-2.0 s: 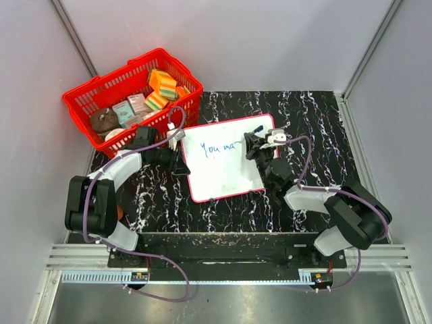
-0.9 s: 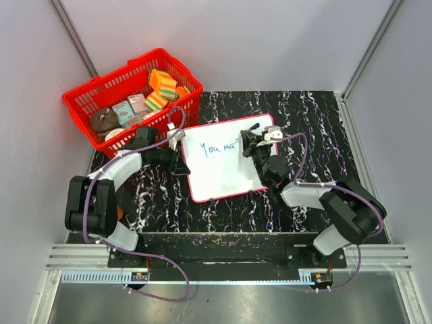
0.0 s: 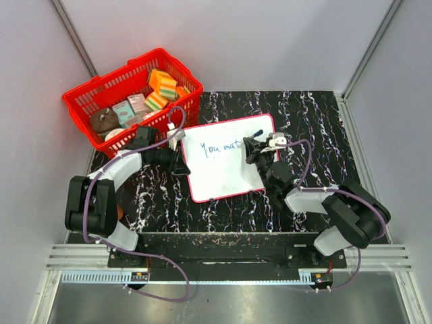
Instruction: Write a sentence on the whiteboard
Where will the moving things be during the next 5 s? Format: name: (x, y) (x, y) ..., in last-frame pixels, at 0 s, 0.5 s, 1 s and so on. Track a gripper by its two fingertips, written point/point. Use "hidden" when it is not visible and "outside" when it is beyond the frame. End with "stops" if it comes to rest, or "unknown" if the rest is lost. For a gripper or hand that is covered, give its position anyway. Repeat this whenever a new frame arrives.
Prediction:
blue marker: (251, 138) (252, 136) (253, 135) (253, 133) (253, 132) (255, 132) (257, 132) (257, 130) (255, 129) (255, 130) (256, 134)
robot's right gripper: (248, 137)/(248, 137) (249, 138)/(249, 138) (252, 134)/(252, 134) (251, 132)/(251, 132) (250, 131)/(250, 131) (253, 130)/(253, 130) (256, 131)/(256, 131) (255, 130)/(255, 130) (252, 128)/(252, 128) (252, 129)/(252, 129) (254, 133)/(254, 133)

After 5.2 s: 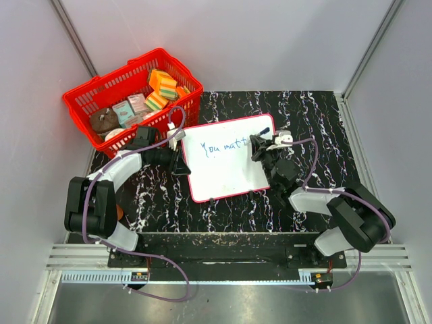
blue marker: (257, 136) (258, 136) (259, 135) (259, 134) (260, 134) (262, 133) (262, 133) (262, 134) (261, 135) (264, 136) (267, 136)
robot's right gripper: (254, 135)/(254, 135) (256, 137)/(256, 137) (260, 134)/(260, 134) (256, 133)/(256, 133) (256, 134)/(256, 134) (260, 132)/(260, 132) (259, 131)/(259, 131) (256, 131)/(256, 131) (257, 134)/(257, 134) (260, 135)/(260, 135) (264, 136)/(264, 136)

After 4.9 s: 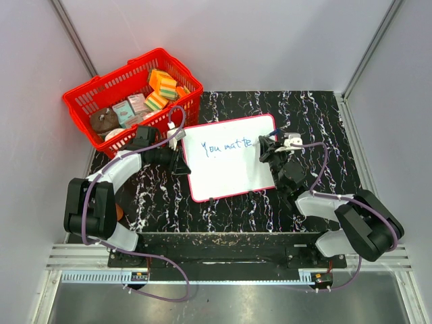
blue marker: (267, 137) (266, 132) (265, 130) (265, 131) (266, 136) (266, 133) (266, 131) (269, 131) (268, 133) (255, 141) (233, 156)
robot's right gripper: (263, 136)/(263, 136) (263, 132)/(263, 132) (263, 129)/(263, 129) (263, 130)/(263, 130) (263, 134)/(263, 134) (263, 132)/(263, 132) (264, 130)/(264, 130) (266, 131)/(266, 131) (271, 128)/(271, 128) (253, 139)/(253, 139) (229, 157)/(229, 157)

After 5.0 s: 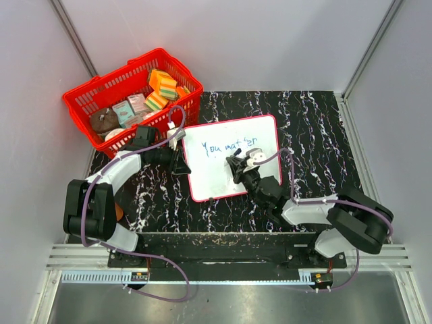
blue marker: (234, 156) (225, 160) (225, 159) (225, 158) (225, 157) (222, 159) (223, 159) (225, 158) (226, 153) stops
robot's right gripper: (230, 156)/(230, 156) (222, 159)/(222, 159) (220, 158)/(220, 158) (220, 158)/(220, 158) (223, 157)/(223, 157) (219, 158)/(219, 158) (220, 159)/(220, 159) (223, 158)/(223, 158) (224, 152)/(224, 152) (223, 150)/(223, 150) (222, 153)/(222, 153)

